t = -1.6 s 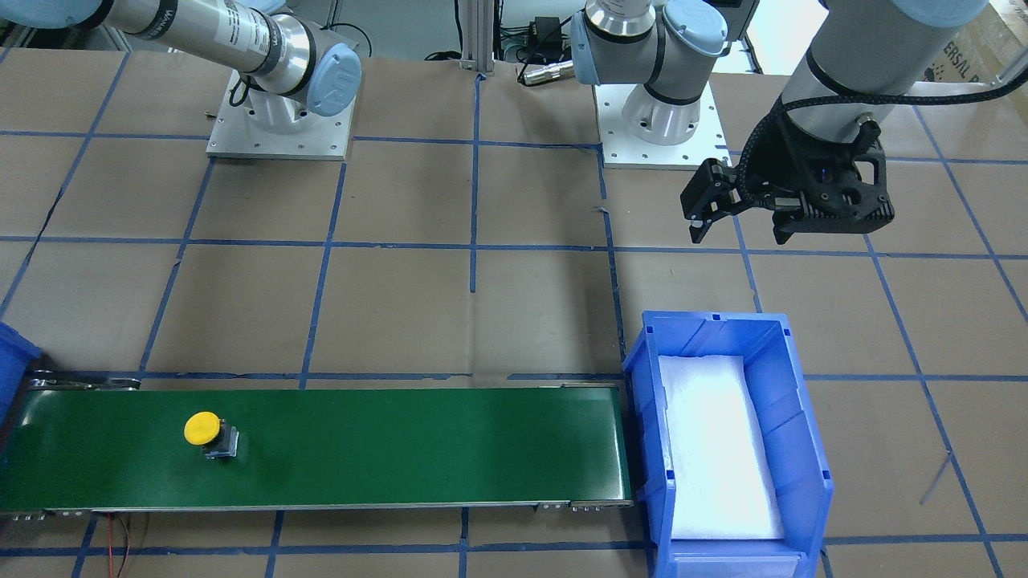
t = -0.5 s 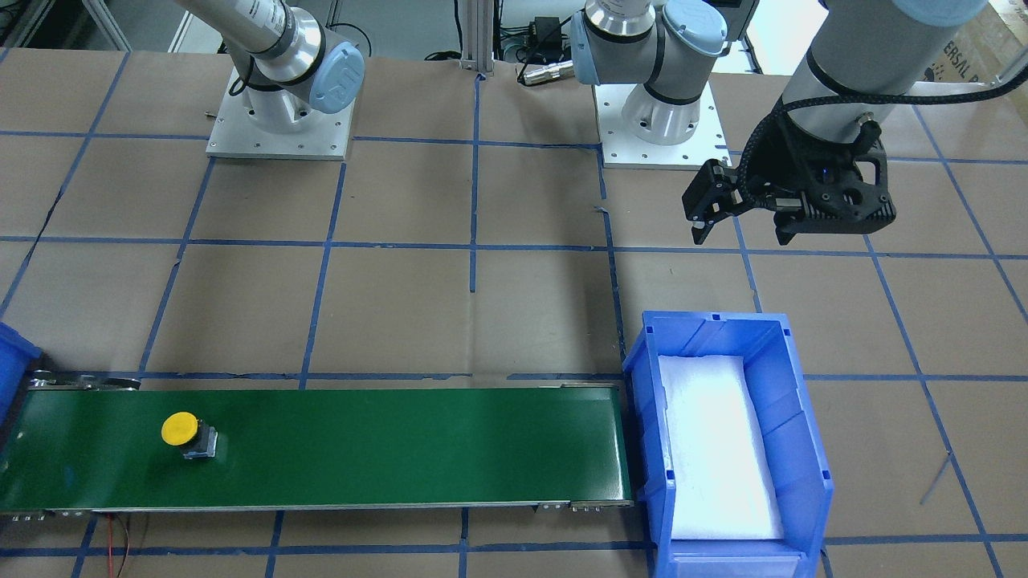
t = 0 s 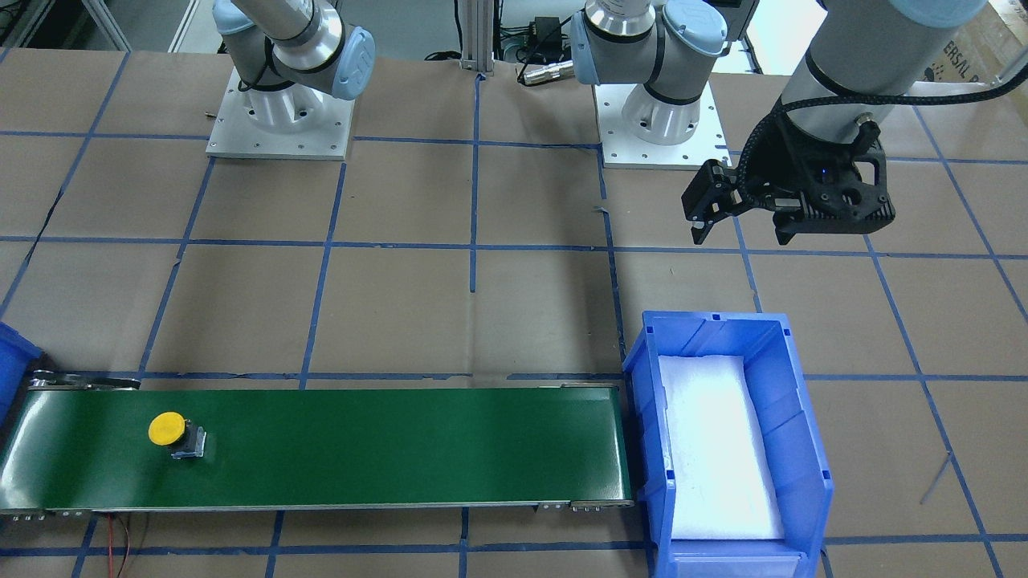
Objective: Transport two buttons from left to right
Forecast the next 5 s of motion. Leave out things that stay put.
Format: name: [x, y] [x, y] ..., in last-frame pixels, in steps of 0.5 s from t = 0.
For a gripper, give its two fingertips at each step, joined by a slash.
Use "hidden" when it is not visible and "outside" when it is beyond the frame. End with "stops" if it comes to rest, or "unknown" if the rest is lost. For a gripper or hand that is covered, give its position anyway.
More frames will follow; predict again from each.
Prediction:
yellow push button: [177, 435] [167, 435] [157, 435] [147, 436] [138, 436] [132, 437] hidden hidden hidden hidden hidden
robot's right gripper: outside [103, 375]/[67, 446] [129, 382]/[96, 450] [144, 385]/[117, 453] [143, 388]/[116, 456] [132, 410]/[119, 448] [62, 417]/[50, 446] outside outside outside outside

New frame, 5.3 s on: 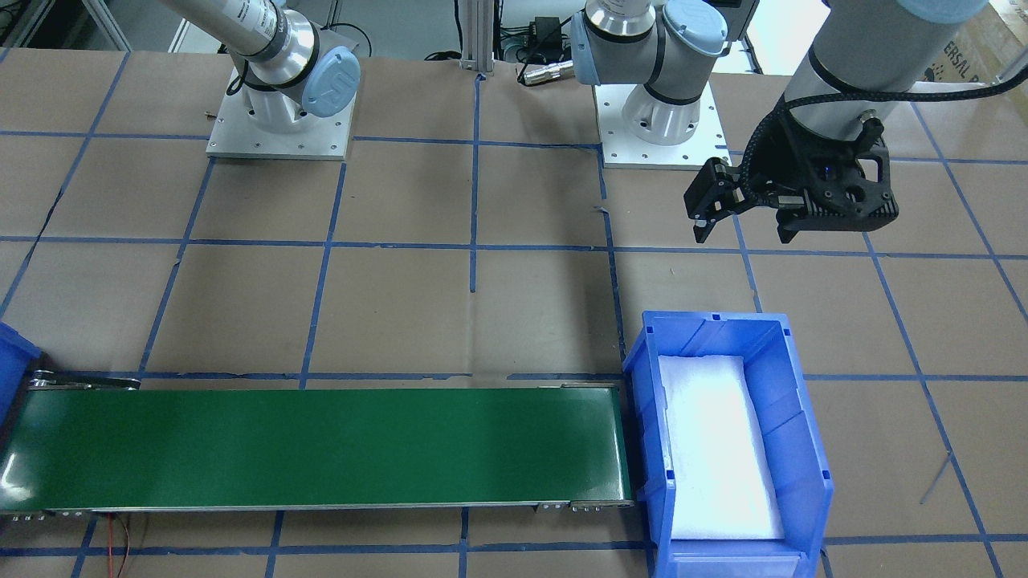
robot's right gripper: outside outside outside outside [89, 203]/[7, 256] [203, 223]/[114, 260] [285, 226]/[197, 249] [306, 234]/[218, 243] [295, 238]/[205, 241] [284, 236]/[193, 238] [293, 236]/[203, 239]

